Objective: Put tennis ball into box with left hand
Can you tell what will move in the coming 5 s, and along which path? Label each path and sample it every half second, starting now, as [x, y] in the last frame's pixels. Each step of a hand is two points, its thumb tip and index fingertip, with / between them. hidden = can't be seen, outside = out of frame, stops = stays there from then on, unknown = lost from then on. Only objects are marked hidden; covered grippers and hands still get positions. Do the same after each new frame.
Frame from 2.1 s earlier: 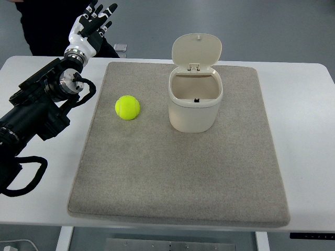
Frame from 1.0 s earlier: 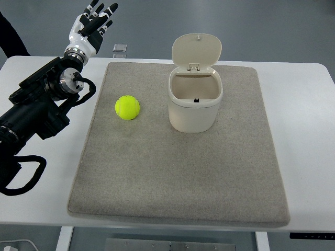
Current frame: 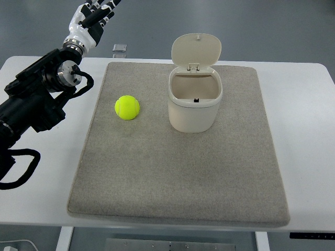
left robot hand: [120, 0]/[101, 0] [131, 32]/[119, 15] [140, 62]/[135, 31] [139, 86]/[140, 54] [138, 98]/[142, 66] [136, 110]/[145, 78] [135, 114]/[146, 82] [130, 117]/[143, 86] [127, 121]/[143, 90] [126, 125]/[142, 94] [126, 126]/[141, 98]

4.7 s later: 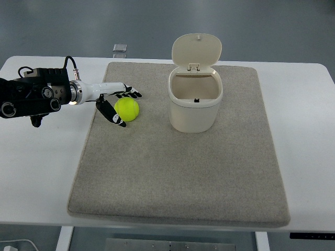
yellow tennis ball: [127, 109] [127, 110] [127, 113] [129, 61] hidden hidden [232, 46] [217, 66] [201, 71] [197, 74] [192, 77]
left robot hand: [125, 126]/[141, 96] [126, 126]/[140, 99] [130, 125]/[140, 108] [138, 68]/[141, 52] outside outside [236, 57]/[254, 34] [221, 77]/[236, 57] [207, 80]/[219, 61] [202, 83]/[214, 65] [198, 87]/[209, 69]

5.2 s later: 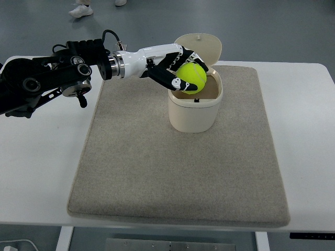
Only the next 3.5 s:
yellow tennis ball: [191, 78] [188, 85] [184, 92] [182, 96] stops
left robot hand: [197, 88]/[207, 70] outside outside outside [122, 5]/[107, 0] [120, 18]/[104, 2] [128, 27]/[114, 11] [125, 30]/[111, 14]

